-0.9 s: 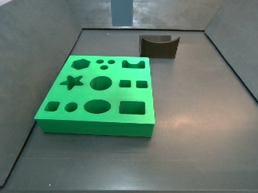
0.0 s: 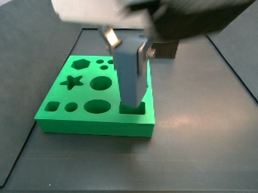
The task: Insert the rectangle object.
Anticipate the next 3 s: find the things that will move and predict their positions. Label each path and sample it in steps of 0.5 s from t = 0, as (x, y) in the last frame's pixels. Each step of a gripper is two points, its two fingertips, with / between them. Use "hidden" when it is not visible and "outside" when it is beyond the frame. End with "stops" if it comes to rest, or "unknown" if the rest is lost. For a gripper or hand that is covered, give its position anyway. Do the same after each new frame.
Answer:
blue rectangular block: (131, 72) (130, 80) (128, 85) (126, 84) (126, 84) hidden hidden
robot gripper: (116, 69)/(142, 74) (122, 77)/(137, 85) (124, 80)/(131, 91) (124, 78)/(127, 90) (127, 80)/(127, 93) (130, 87)/(131, 100) (134, 94)/(134, 107)

